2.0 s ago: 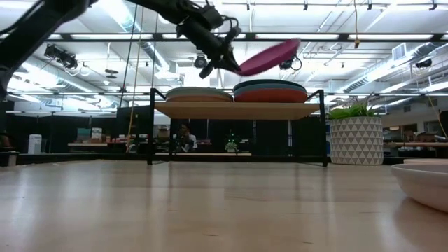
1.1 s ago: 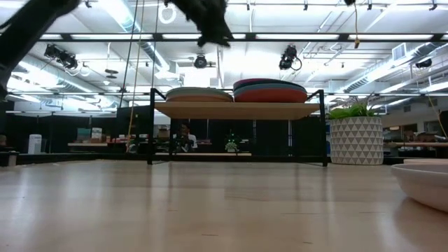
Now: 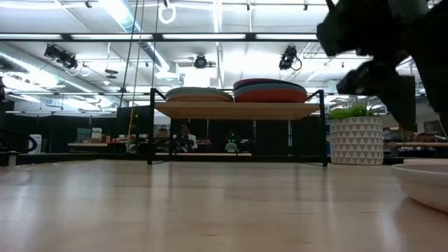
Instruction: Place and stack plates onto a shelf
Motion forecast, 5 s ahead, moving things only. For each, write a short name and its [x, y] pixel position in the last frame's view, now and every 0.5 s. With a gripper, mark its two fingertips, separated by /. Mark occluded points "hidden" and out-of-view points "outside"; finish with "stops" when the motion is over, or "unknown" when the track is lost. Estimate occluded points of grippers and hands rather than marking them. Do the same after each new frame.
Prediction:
beige plate: [430, 185] [430, 185] [432, 187] [370, 74] [255, 30] [242, 31] [236, 34] [235, 30] [206, 57] [195, 79] [196, 90]
robot's left gripper: outside outside outside outside [183, 8]/outside [208, 32]/[218, 11] [218, 35]/[222, 25] [218, 31]/[219, 27] [190, 58]/[192, 55] [179, 78]/[181, 76] [175, 89]/[184, 80]
robot's right gripper: [446, 113]/[413, 127] [447, 159]/[418, 163] [445, 183]/[441, 183] [336, 103]/[336, 103] [276, 46]/[276, 46] [265, 44]/[265, 44] [262, 43]/[262, 43] [253, 28]/[257, 33] outside/[281, 5] outside/[282, 2] outside/[284, 3]

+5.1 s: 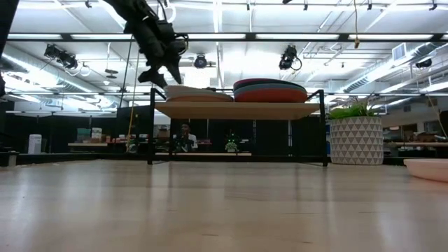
peach plate: [433, 169] [433, 169] [433, 169] [433, 169] [433, 169] [433, 169] [435, 169] [409, 135] [364, 77] [319, 19] hidden
robot's left gripper: [171, 92]/[181, 83] [183, 79]/[190, 68] [188, 34]/[191, 21] outside outside outside outside outside outside outside outside
robot's right gripper: outside/[283, 3] outside/[286, 3] [295, 11]/[296, 23] [322, 46]/[314, 58] [386, 85]/[367, 97] [443, 117]/[412, 128] [437, 155]/[403, 159] [428, 173]/[420, 173] [411, 117]/[410, 118] [325, 33]/[325, 35] [309, 25]/[309, 26]

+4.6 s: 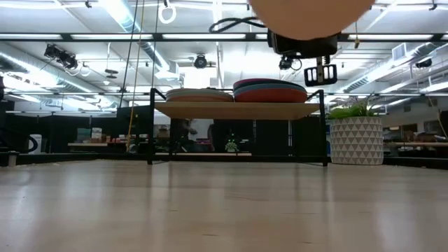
peach plate: [310, 7] hidden hidden hidden hidden hidden hidden hidden [194, 64] [195, 78] [199, 80]
robot's left gripper: outside outside outside outside outside outside outside [185, 11]/[184, 11] [188, 59]/[187, 60] [186, 76]/[185, 78] [192, 73]/[191, 77]
robot's right gripper: [317, 36]/[317, 37] [307, 23]/[308, 24] outside outside outside outside outside outside outside outside outside

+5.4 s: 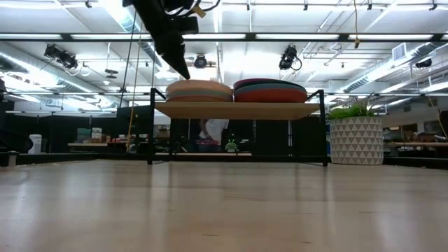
robot's left gripper: [189, 79]/[189, 79] [197, 70]/[200, 64] [200, 95]/[204, 93] [239, 57]/[243, 53] [243, 77]/[249, 73] [236, 83]/[241, 79] [234, 83]/[240, 79] [231, 50]/[235, 44] [228, 23]/[230, 19] [226, 23]/[227, 22] [180, 19]/[180, 18]
robot's right gripper: outside outside outside outside outside outside outside outside outside/[311, 0] [324, 13]/[326, 24] [333, 34]/[334, 41]

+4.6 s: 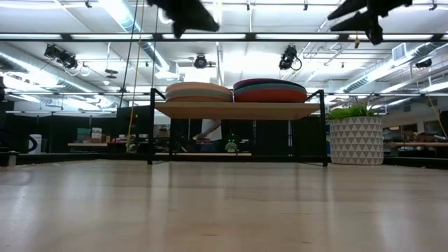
robot's left gripper: [222, 26]/[222, 26] [170, 24]/[170, 23] [141, 59]/[141, 58] [130, 76]/[130, 74] [126, 90]/[126, 89] [127, 88]/[127, 88] stops
robot's right gripper: [327, 19]/[329, 29] [335, 40]/[335, 46] [337, 61]/[337, 66] [341, 72]/[341, 76] [344, 84]/[344, 87] [342, 91]/[342, 92] stops

